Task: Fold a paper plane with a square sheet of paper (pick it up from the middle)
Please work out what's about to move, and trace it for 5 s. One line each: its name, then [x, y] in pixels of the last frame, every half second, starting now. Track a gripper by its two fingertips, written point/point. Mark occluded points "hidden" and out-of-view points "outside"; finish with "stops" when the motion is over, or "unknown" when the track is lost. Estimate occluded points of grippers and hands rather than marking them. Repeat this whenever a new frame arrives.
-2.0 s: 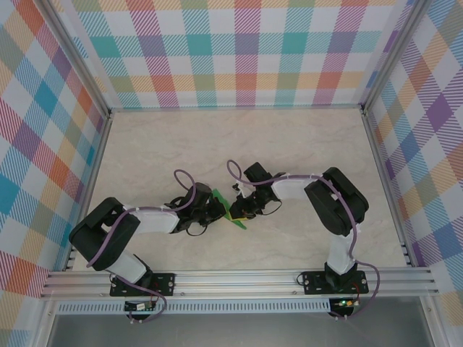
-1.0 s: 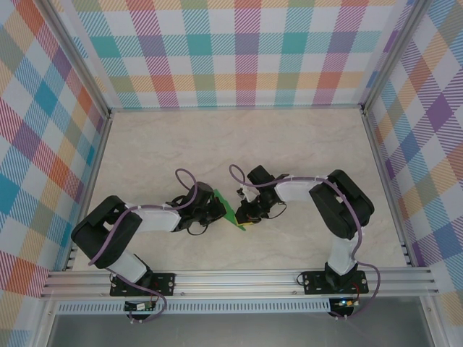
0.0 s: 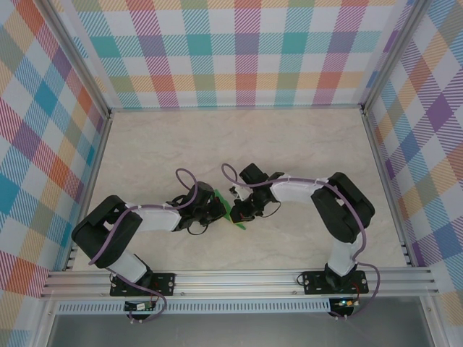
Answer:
robot's left gripper: [224, 212]/[224, 212] [224, 211]/[224, 211] [224, 211]/[224, 211] [225, 211]/[225, 211] [225, 211]/[225, 211] [226, 211]/[226, 211] [228, 211]/[228, 211] [229, 214]/[229, 214] [219, 206]/[219, 206] [210, 201]/[210, 201] [199, 195]/[199, 195]
robot's right gripper: [232, 222]/[233, 222] [234, 224]/[234, 224] [235, 225]/[235, 225] [244, 233]/[244, 233] [239, 217]/[240, 217] [235, 223]/[235, 223] [235, 223]/[235, 223] [235, 223]/[235, 223] [235, 223]/[235, 223] stops

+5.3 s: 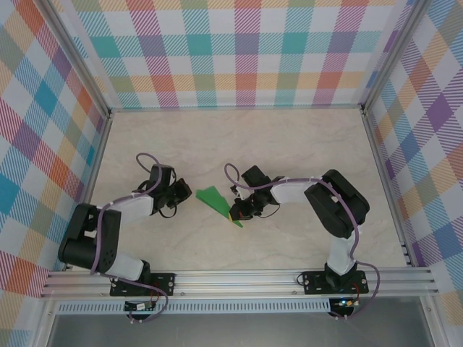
robot's left gripper: [189, 192]/[189, 191] [201, 192]/[201, 192] [230, 208]/[230, 208] [226, 208]/[226, 208] [205, 197]/[205, 197] [204, 196]/[204, 196] [204, 196]/[204, 196] [204, 196]/[204, 196] [192, 190]/[204, 185] [203, 198]/[224, 193] [211, 202]/[228, 201]
robot's right gripper: [232, 221]/[232, 221] [232, 221]/[232, 221] [233, 221]/[233, 221] [234, 222]/[234, 222] [234, 222]/[234, 222] [228, 215]/[228, 215] [224, 214]/[224, 214] [245, 230]/[245, 230] [248, 209]/[259, 208] [257, 194]/[277, 196] [268, 194]/[289, 198]

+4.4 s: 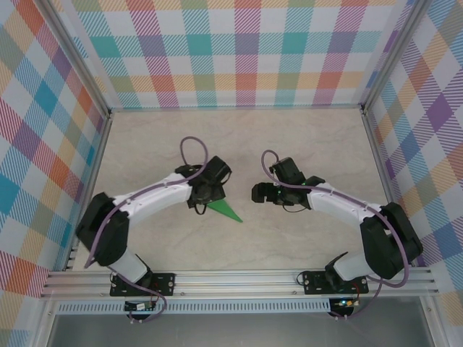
green paper plane: [214, 200] [214, 200] [213, 201] [216, 198] [229, 189] [225, 193] [218, 199] [212, 205] stops
robot's left gripper: [197, 199]/[216, 193] [211, 201]/[230, 200] [213, 203]/[221, 202] [212, 200]/[212, 200] [220, 183]/[220, 183] [222, 201]/[222, 201] [210, 203]/[210, 203] [202, 208]/[202, 208] [202, 209]/[202, 209] [203, 210]/[203, 210] [205, 213]/[205, 213]
robot's right gripper: [255, 196]/[275, 197] [267, 194]/[288, 199] [269, 194]/[289, 199] [269, 195]/[289, 200] [267, 193]/[287, 199] [257, 194]/[266, 196] [235, 203]/[240, 204] [221, 211]/[225, 211] [219, 212]/[224, 212] [218, 213]/[223, 213] [217, 208]/[222, 208]

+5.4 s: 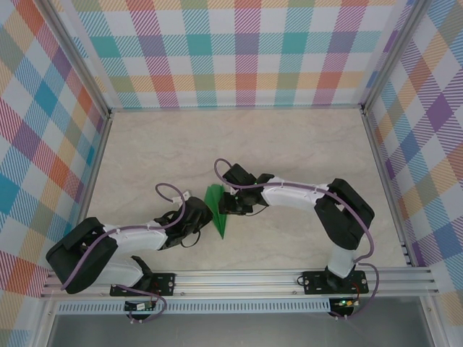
green paper plane: [216, 206] [219, 206] [221, 206] [219, 207] [220, 207] [222, 207] [222, 207] [221, 207] [222, 207] [228, 205] [233, 203]
robot's left gripper: [208, 211]/[208, 211] [210, 209]/[210, 209] [211, 209]/[211, 209] [207, 212]/[211, 209] [208, 205]/[211, 202] [210, 204]/[212, 203] [210, 204]/[212, 202] [210, 204]/[212, 202] [210, 204]/[212, 202] [201, 207]/[209, 200] [177, 208]/[196, 197]
robot's right gripper: [222, 211]/[228, 212] [219, 214]/[227, 215] [218, 217]/[227, 217] [219, 217]/[226, 218] [218, 218]/[226, 218] [216, 218]/[227, 218] [217, 218]/[226, 217] [220, 216]/[225, 216] [219, 216]/[226, 216] [229, 215]/[229, 215] [246, 204]/[247, 204]

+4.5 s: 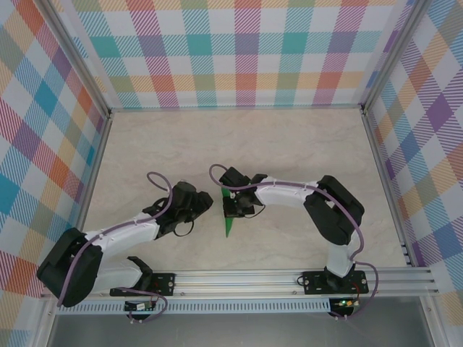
green paper plane: [228, 205] [233, 203] [239, 200] [242, 198] [247, 171] [250, 167] stops
robot's left gripper: [200, 207]/[209, 200] [177, 208]/[196, 197] [174, 210]/[197, 199] [173, 212]/[196, 200] [171, 212]/[195, 201] [171, 212]/[195, 201] [168, 199]/[193, 189] [133, 180]/[160, 170] [120, 195]/[146, 185] [133, 183]/[159, 177] [146, 174]/[170, 171]
robot's right gripper: [229, 215]/[229, 215] [246, 204]/[247, 204] [244, 208]/[247, 207] [245, 208]/[246, 208] [250, 177]/[252, 177] [252, 177]/[255, 177] [247, 166]/[258, 167] [292, 144]/[320, 150] [318, 169]/[344, 177] [308, 171]/[333, 173] [308, 166]/[333, 167]

